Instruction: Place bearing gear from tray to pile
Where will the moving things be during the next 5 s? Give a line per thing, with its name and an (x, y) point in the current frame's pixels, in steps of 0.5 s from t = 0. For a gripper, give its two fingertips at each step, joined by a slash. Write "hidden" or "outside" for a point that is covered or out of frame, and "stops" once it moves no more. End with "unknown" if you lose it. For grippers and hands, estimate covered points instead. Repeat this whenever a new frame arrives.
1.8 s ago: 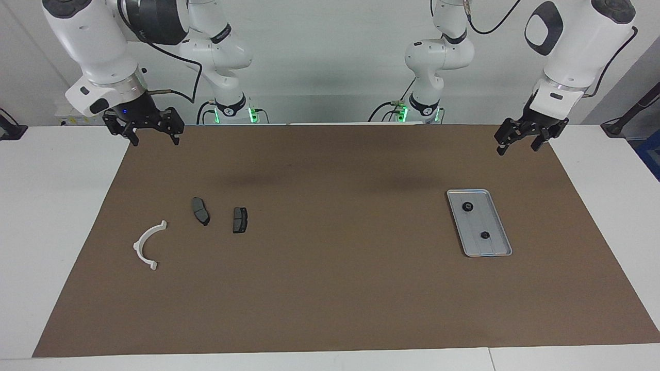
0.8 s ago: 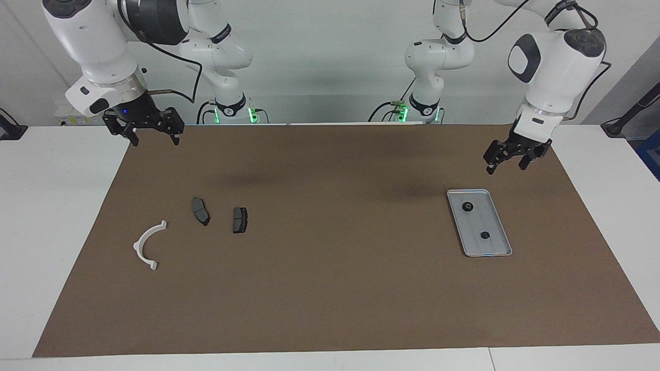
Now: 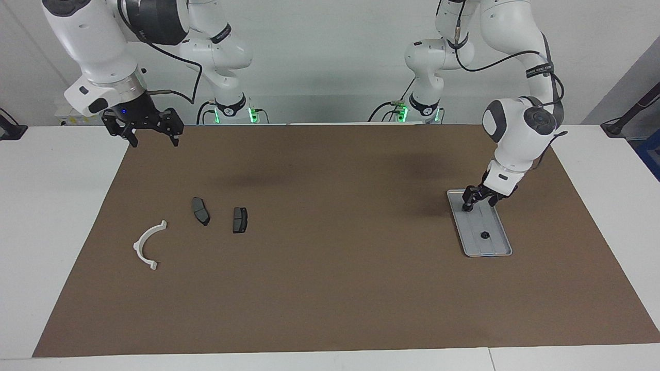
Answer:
larger black bearing gear: (467, 206) (467, 206) (467, 206) (467, 206) (467, 207) (448, 209) (389, 211) (342, 215) (344, 218) stops
robot's left gripper: (469, 209)/(491, 205) (462, 208)/(482, 204) (460, 208)/(479, 204) (460, 209)/(477, 206) (464, 209)/(473, 207) (457, 213)/(466, 210) (384, 212)/(393, 208) (337, 219)/(346, 215) (341, 222)/(350, 217) (341, 223)/(350, 218) (355, 227)/(377, 213)
robot's right gripper: (137, 144)/(175, 144) (130, 156)/(168, 155) (138, 208)/(174, 206) (218, 202)/(253, 200) (266, 186)/(300, 185) (277, 185)/(310, 183) (277, 184)/(309, 183) (277, 184)/(309, 183) (276, 184)/(308, 182) (274, 185)/(306, 183) (268, 185)/(300, 183)

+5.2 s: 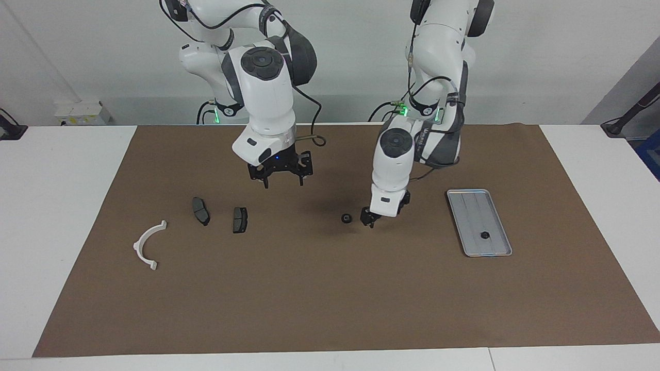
larger black bearing gear: (346, 218) (346, 218) (346, 218) (346, 218) (346, 218) (346, 218) (346, 218) (346, 218) (343, 217) (305, 216) (222, 220)
smaller black bearing gear: (485, 235) (485, 235) (485, 235) (485, 235) (485, 235) (485, 235) (485, 233) (486, 229) (486, 228) (483, 227) (449, 224)
robot's left gripper: (372, 227)/(396, 214) (455, 225)/(480, 218) (478, 233)/(495, 229) (481, 236)/(495, 233) (482, 237)/(494, 235) (485, 238)/(491, 236) (485, 235)/(492, 233) (486, 230)/(492, 229) (485, 230)/(492, 228) (485, 229)/(492, 228) (459, 231)/(465, 229)
robot's right gripper: (268, 186)/(300, 183) (301, 175)/(332, 173) (332, 188)/(361, 185) (335, 204)/(362, 202) (330, 212)/(355, 210) (330, 214)/(355, 212) (332, 216)/(357, 214) (333, 219)/(358, 216) (338, 220)/(351, 219) (318, 217)/(329, 217) (202, 223)/(216, 220)

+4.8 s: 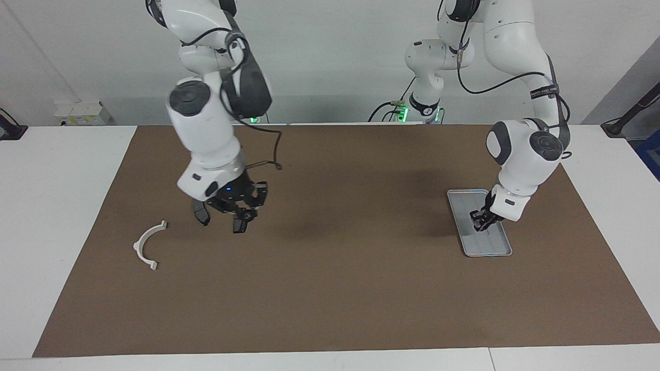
larger black bearing gear: (244, 214) (176, 231) (177, 243) (183, 250) stops
smaller black bearing gear: (478, 227) (384, 220) (338, 228) (342, 233) stops
robot's left gripper: (478, 230)/(484, 228) (381, 220)/(387, 218) (333, 228)/(340, 225) (340, 236)/(346, 233) (343, 237)/(351, 233) (393, 225)/(416, 209) (482, 156)/(510, 145) (507, 140)/(537, 132) (513, 157)/(543, 150) (505, 162)/(535, 155) (500, 161)/(530, 156)
robot's right gripper: (241, 217)/(255, 214) (170, 234)/(183, 230) (172, 246)/(184, 242) (177, 253)/(188, 249) (176, 252)/(194, 246) (161, 219)/(196, 210) (276, 174)/(310, 172) (324, 192)/(355, 189) (331, 219)/(360, 217) (331, 229)/(358, 227) (333, 233)/(357, 231)

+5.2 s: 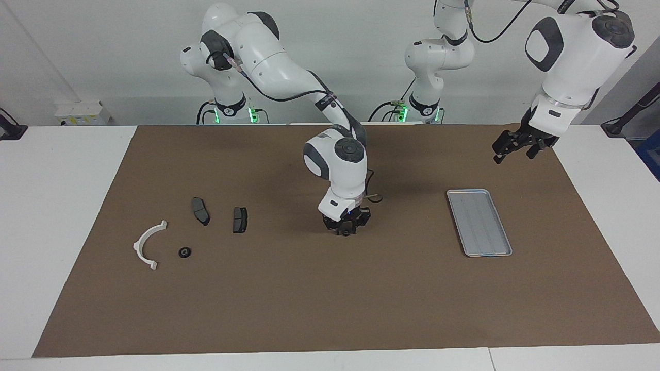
smaller black bearing gear: (345, 233) (332, 231) (238, 232) (219, 236) (217, 240) (216, 245) stops
robot's left gripper: (500, 161)/(530, 156) (497, 154)/(527, 150) (503, 146)/(535, 141) stops
robot's right gripper: (338, 234)/(353, 232) (330, 231)/(338, 231) (235, 228)/(245, 227) (181, 241)/(190, 238) (205, 245)/(213, 243) (213, 246)/(221, 244) (213, 248)/(221, 246) (209, 249)/(224, 245) (182, 222)/(218, 215) (161, 153)/(201, 149) (156, 136)/(195, 134)

